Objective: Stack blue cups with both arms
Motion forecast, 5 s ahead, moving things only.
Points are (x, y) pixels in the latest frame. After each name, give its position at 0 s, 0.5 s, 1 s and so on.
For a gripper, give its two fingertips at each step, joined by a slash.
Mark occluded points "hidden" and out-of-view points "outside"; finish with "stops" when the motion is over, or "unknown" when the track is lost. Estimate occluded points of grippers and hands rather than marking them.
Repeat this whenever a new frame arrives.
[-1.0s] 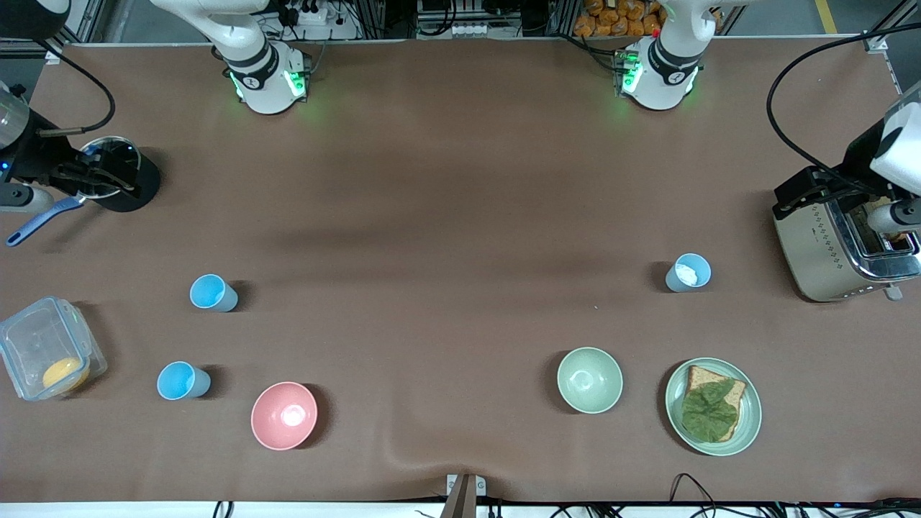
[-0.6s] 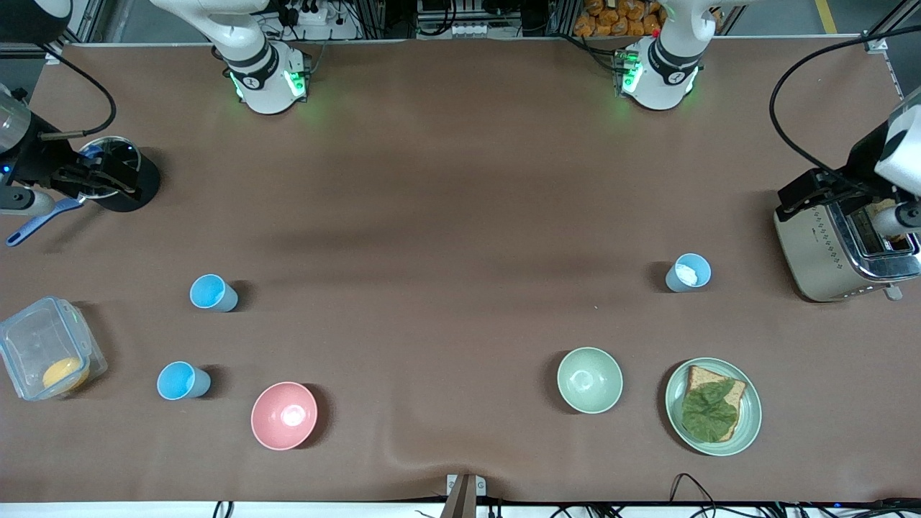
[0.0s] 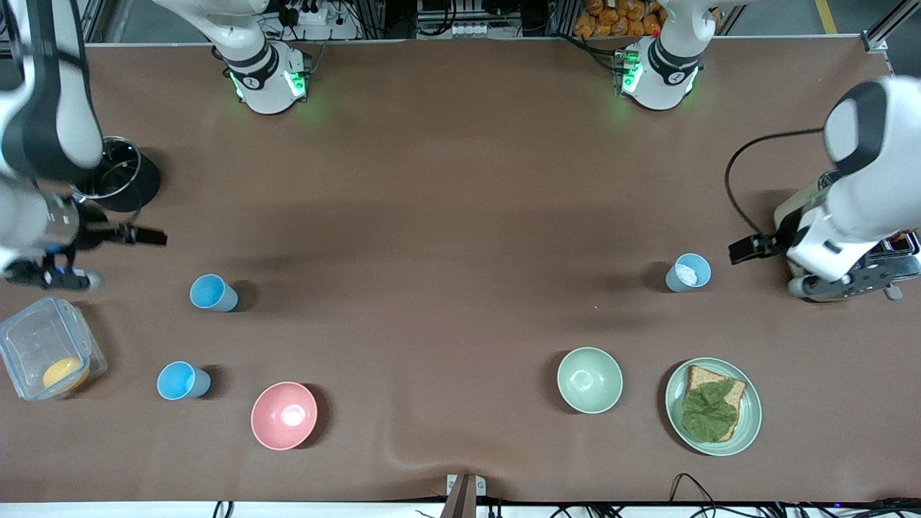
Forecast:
bright blue cup: (213, 294) (213, 294) (214, 294) (216, 291) (217, 288) (217, 288) (217, 288) (217, 288) (217, 287) (248, 262) (309, 243)
pale blue cup: (688, 273) (688, 273) (688, 273) (684, 272) (677, 270) (619, 263) (478, 217) hidden (446, 242) (461, 232) (462, 231)
robot's left gripper: (733, 262)/(781, 255) (699, 274)/(740, 268) (701, 274)/(739, 270) (692, 273)/(718, 271) (691, 272)/(693, 272) (634, 267)/(636, 267) (494, 216)/(496, 216) (457, 219)/(458, 219) (445, 240)/(464, 234) (499, 257)/(542, 239) (594, 258)/(646, 241)
robot's right gripper: (119, 237)/(164, 242) (153, 275)/(193, 279) (168, 285)/(204, 289) (189, 289)/(215, 291) (208, 288)/(210, 289) (208, 288)/(210, 289) (207, 288)/(209, 289) (207, 288)/(209, 289) (207, 288)/(209, 288) (232, 262)/(234, 262) (329, 218)/(332, 218)

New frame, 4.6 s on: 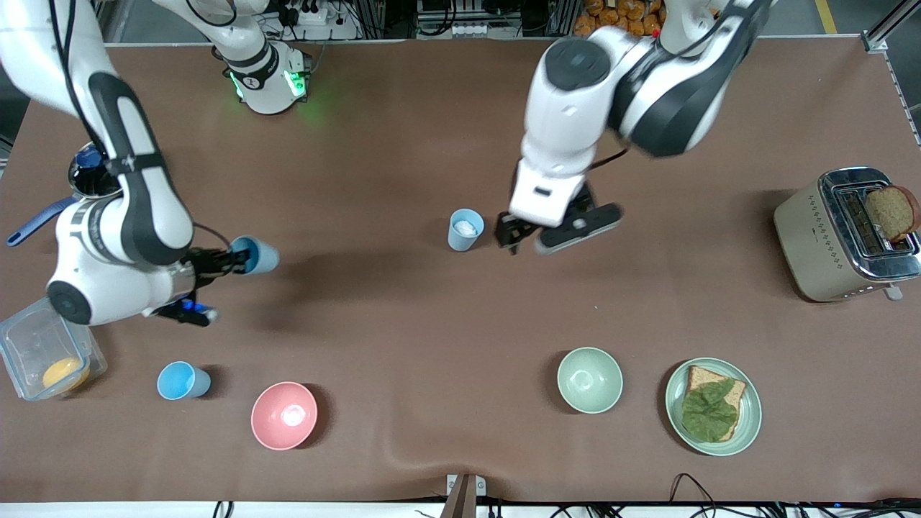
bright blue cup: (255, 256) (321, 240) (387, 224) (444, 211) (451, 219) stops
robot's left gripper: (513, 251)/(558, 233) (612, 263)/(664, 247) (712, 257)/(771, 246) (748, 231)/(810, 223) (798, 200)/(863, 192) (802, 199)/(866, 191) (802, 197)/(865, 188) (801, 192)/(864, 182) (797, 190)/(860, 181) (799, 179)/(863, 170) (805, 174)/(870, 166)
robot's right gripper: (246, 253)/(248, 253) (352, 210)/(355, 210) (415, 193)/(417, 194) (433, 206)/(435, 207) (440, 210)/(442, 211) (438, 215)/(443, 217) (416, 208)/(446, 223) (276, 217)/(321, 227) (145, 205)/(203, 204) (97, 175)/(157, 172) (99, 171)/(159, 168)

